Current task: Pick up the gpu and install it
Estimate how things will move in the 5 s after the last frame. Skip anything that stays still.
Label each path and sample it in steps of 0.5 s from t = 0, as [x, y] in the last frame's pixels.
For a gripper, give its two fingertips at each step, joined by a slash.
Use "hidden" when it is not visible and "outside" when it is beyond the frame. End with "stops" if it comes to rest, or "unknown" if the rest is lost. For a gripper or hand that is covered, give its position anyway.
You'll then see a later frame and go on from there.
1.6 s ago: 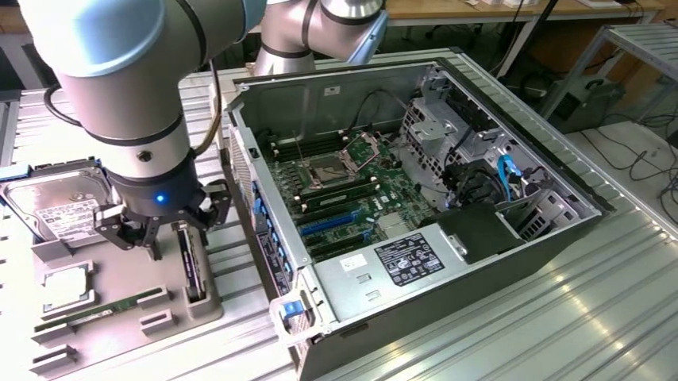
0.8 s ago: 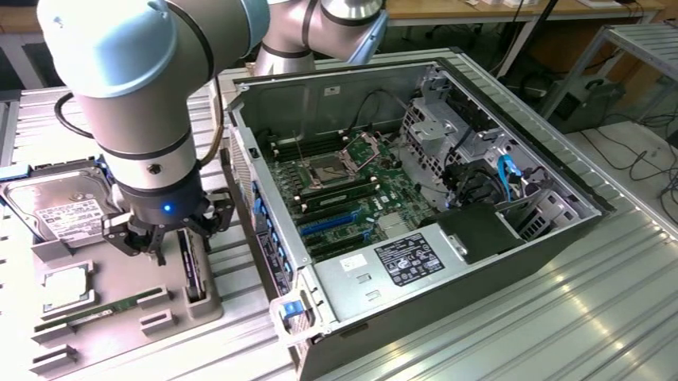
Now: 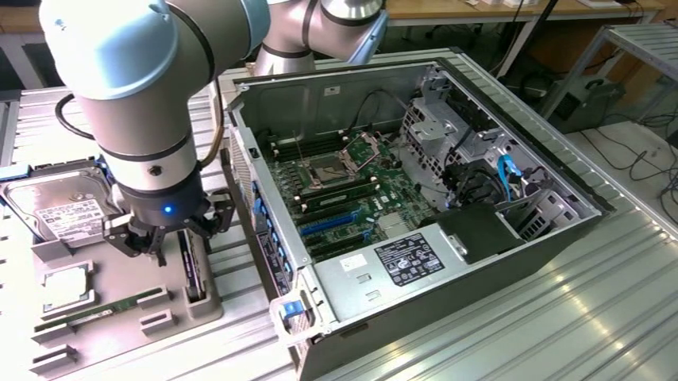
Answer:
graphics card: [190, 262] [187, 258] [184, 253] [181, 249] [178, 244] [176, 240] [174, 235] [173, 233] [172, 231] stops
gripper: [205, 250]/[165, 262] [206, 251]/[165, 264] [197, 256]/[175, 262] [193, 255]/[179, 259] [189, 241]/[174, 246] [184, 228]/[168, 232] [183, 226]/[167, 230] [183, 224]/[167, 228] stops

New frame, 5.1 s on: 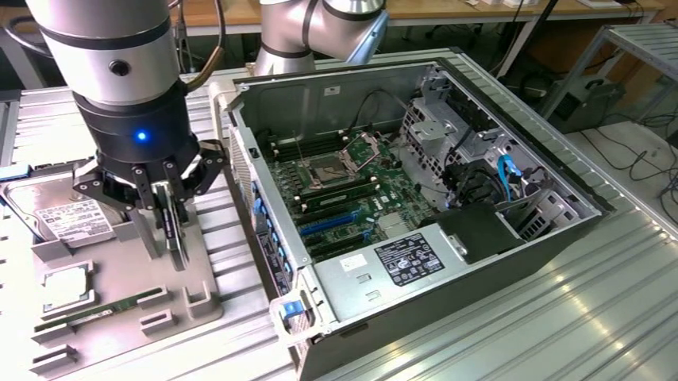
graphics card: [171, 226] [169, 223] [168, 220] [167, 217] [166, 212] [164, 207] [162, 202] [161, 198] [160, 194] [159, 190] [157, 186]
gripper: [181, 219]/[164, 223] [181, 217]/[164, 222] [180, 216]/[163, 220] [179, 213]/[162, 217] [177, 205]/[159, 209] [174, 198]/[156, 202] [173, 194]/[155, 198] [172, 191]/[154, 195] [171, 187]/[152, 191] [170, 183]/[151, 187] [169, 181]/[150, 185]

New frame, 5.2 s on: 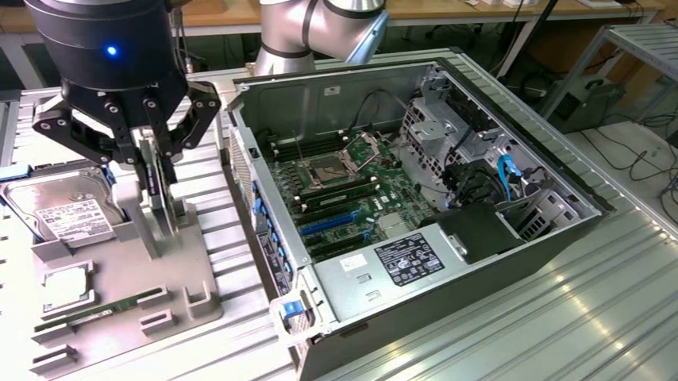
graphics card: [157, 184] [154, 177] [152, 170] [149, 163] [148, 158] [145, 152] [142, 143] [141, 141] [145, 139] [153, 138] [160, 136]
gripper: [169, 179]/[149, 183] [167, 172]/[146, 176] [165, 166]/[144, 170] [163, 160]/[142, 164] [161, 155]/[140, 159] [160, 150]/[138, 154] [157, 141]/[134, 145] [156, 140]/[134, 143] [162, 139]/[140, 142] [169, 138]/[147, 141] [174, 137]/[152, 140]

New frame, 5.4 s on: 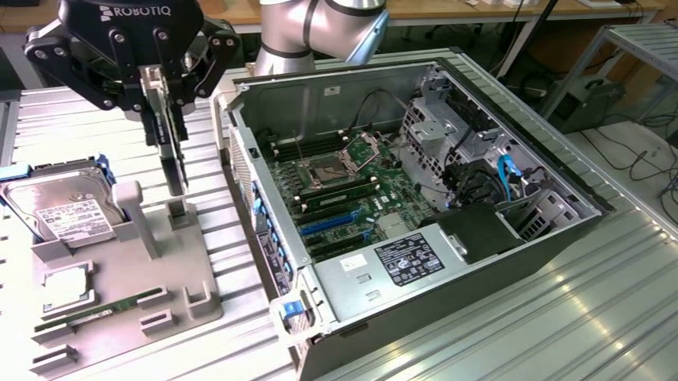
graphics card: [166, 135] [169, 135] [172, 134] [177, 133] [182, 133] [188, 132] [194, 131] [201, 131] [207, 130] [215, 129] [222, 128]
gripper: [178, 136]/[157, 140] [181, 136]/[160, 139] [184, 135]/[163, 139] [189, 134]/[168, 138] [193, 134]/[172, 137] [198, 133]/[177, 136] [203, 132]/[182, 135] [208, 131]/[188, 134] [214, 130]/[194, 133] [220, 129]/[200, 132] [227, 128]/[207, 131]

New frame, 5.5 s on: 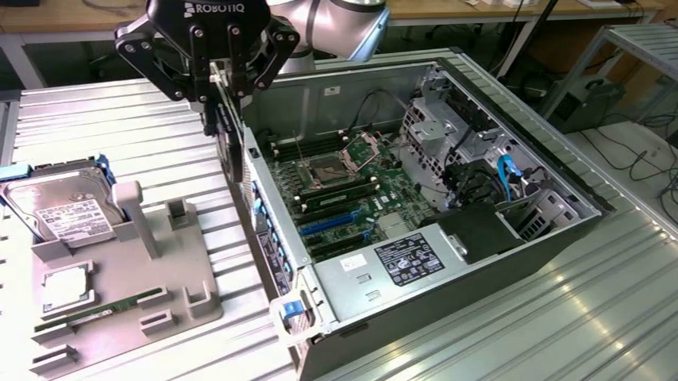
graphics card: [229, 127] [237, 126] [243, 125] [252, 124] [261, 123] [270, 122] [278, 121] [287, 121] [296, 120] [305, 119] [313, 117]
gripper: [234, 127]/[215, 130] [241, 126]/[222, 129] [247, 125]/[228, 128] [254, 124]/[235, 127] [261, 122]/[243, 125] [268, 121]/[251, 124] [278, 119]/[261, 122] [286, 118]/[269, 121] [294, 117]/[277, 120] [302, 115]/[286, 118] [310, 114]/[294, 117]

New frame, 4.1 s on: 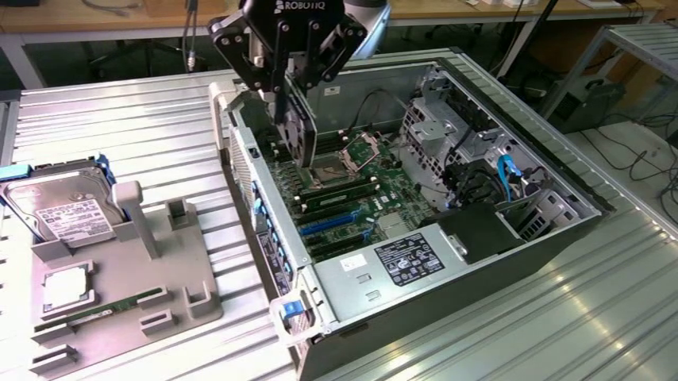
graphics card: [298, 120] [306, 118] [315, 117] [323, 116] [331, 115] [338, 114] [344, 113] [350, 112] [354, 111] [360, 111] [363, 110]
gripper: [295, 117]/[279, 119] [304, 115]/[287, 118] [311, 114]/[295, 116] [317, 113]/[301, 115] [326, 111]/[311, 114] [332, 110]/[317, 113] [339, 109]/[325, 112] [344, 108]/[329, 111] [349, 108]/[334, 110] [354, 107]/[339, 109] [357, 106]/[343, 108]

